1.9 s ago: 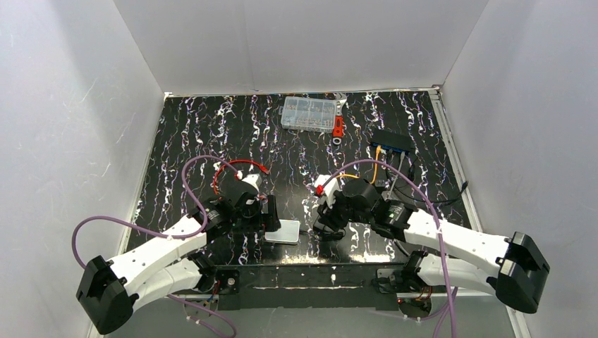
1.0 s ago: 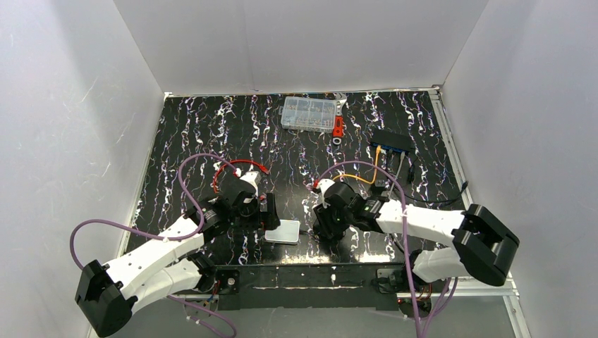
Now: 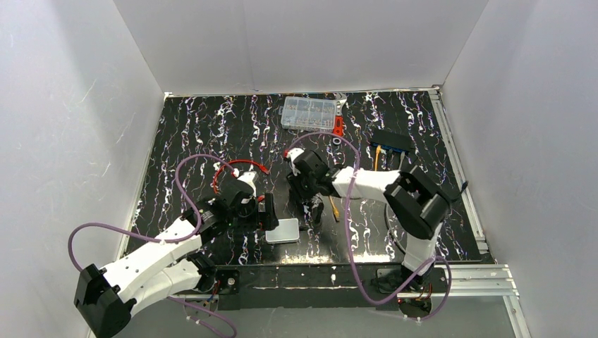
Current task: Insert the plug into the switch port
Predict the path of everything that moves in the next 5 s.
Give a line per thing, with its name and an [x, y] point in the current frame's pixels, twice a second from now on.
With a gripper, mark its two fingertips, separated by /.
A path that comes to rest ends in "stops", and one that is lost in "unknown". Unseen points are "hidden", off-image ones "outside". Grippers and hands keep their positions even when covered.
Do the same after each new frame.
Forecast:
red network cable: [239, 178] [239, 178] [239, 178] [239, 178] [239, 178] [239, 180] [237, 190] [233, 209] [236, 208] [246, 203] [254, 198]
black power adapter: [300, 197] [287, 175] [282, 167] stops
left gripper: [277, 226]/[270, 196] [277, 225]/[268, 195] [274, 220]/[264, 190] [268, 212]/[265, 181] [269, 203]/[267, 176] [266, 199]/[267, 175] [261, 198]/[263, 182] [260, 199]/[262, 191] [261, 199]/[263, 193] [267, 190]/[267, 185] [272, 184]/[271, 179]
right gripper: [292, 196]/[306, 202] [279, 174]/[293, 179] [277, 154]/[291, 165] [298, 162]/[310, 170] [304, 180]/[320, 191] [307, 190]/[326, 201] [307, 191]/[326, 203] [307, 191]/[326, 204] [307, 191]/[326, 204] [300, 192]/[323, 204] [284, 196]/[305, 205]

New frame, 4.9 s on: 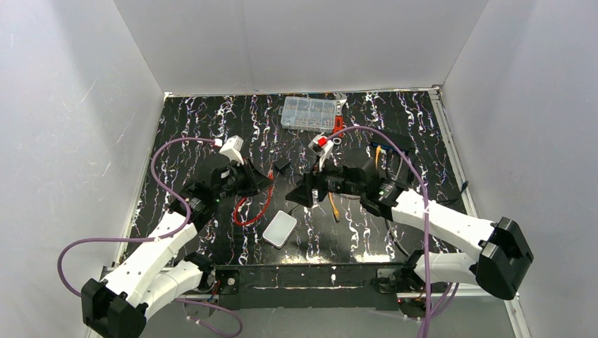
red network cable: [253, 199] [256, 196] [258, 194] [263, 182] [274, 180] [298, 212] [304, 268] [306, 285] [304, 288] [299, 281] [296, 277]
left gripper: [272, 184]/[271, 179] [272, 182]/[271, 177] [272, 180]/[271, 176] [260, 187]/[269, 173] [249, 197]/[267, 176] [247, 211]/[267, 188] [272, 216]/[266, 188] [278, 230]/[276, 208] [281, 237]/[281, 220] [282, 238]/[281, 225] [282, 239]/[282, 230]
right gripper: [286, 197]/[307, 206] [276, 191]/[294, 201] [268, 185]/[281, 194] [275, 177]/[282, 183] [287, 178]/[290, 181] [314, 204]/[316, 208] [322, 242]/[325, 248] [315, 254]/[319, 257] [309, 255]/[314, 258] [304, 249]/[309, 252] [300, 245]/[305, 248]

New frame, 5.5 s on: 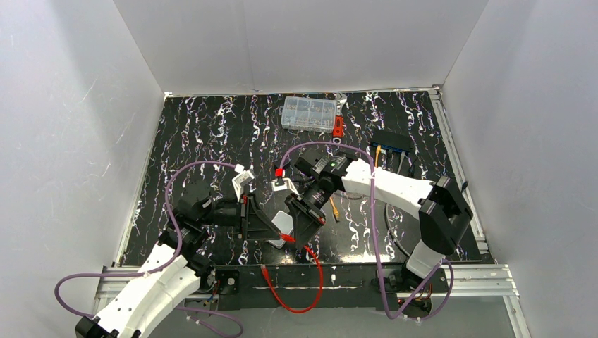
red network cable: [294, 276] [295, 277] [300, 277] [298, 268] [302, 259] [303, 259] [304, 259] [306, 258] [308, 257] [321, 272] [330, 293]
left gripper: [283, 238]/[282, 233] [283, 238]/[283, 234] [286, 236]/[285, 233] [289, 225]/[288, 222] [290, 218]/[289, 215] [291, 217]/[290, 214] [292, 217]/[291, 214] [292, 217]/[291, 213] [291, 217]/[290, 211] [291, 210]/[283, 199] [289, 207]/[271, 185]
right gripper: [299, 245]/[304, 247] [298, 245]/[306, 247] [302, 239]/[327, 227] [311, 214]/[336, 222] [311, 217]/[335, 228] [305, 222]/[331, 231] [300, 223]/[324, 231] [298, 219]/[311, 226] [297, 218]/[300, 222] [307, 231]/[310, 235] [316, 248]/[320, 253]

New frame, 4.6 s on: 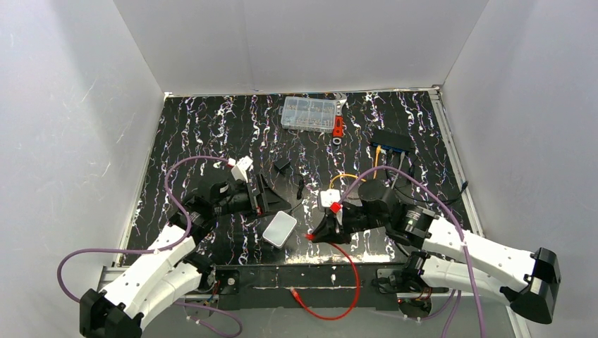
red network cable: [326, 279] [331, 298] [313, 282] [308, 281] [307, 281] [307, 281] stops
left gripper: [291, 207]/[280, 194] [288, 206]/[268, 181] [284, 216]/[265, 188] [287, 219]/[267, 190] [290, 218]/[271, 190] [289, 220]/[269, 192] [289, 221]/[267, 193] [287, 222]/[266, 194] [286, 223]/[265, 195] [284, 224]/[264, 197] [282, 226]/[262, 200]
right gripper: [312, 236]/[315, 241] [318, 252]/[322, 257] [314, 242]/[319, 247] [306, 243]/[311, 247] [302, 244]/[306, 248] [300, 244]/[305, 249] stops

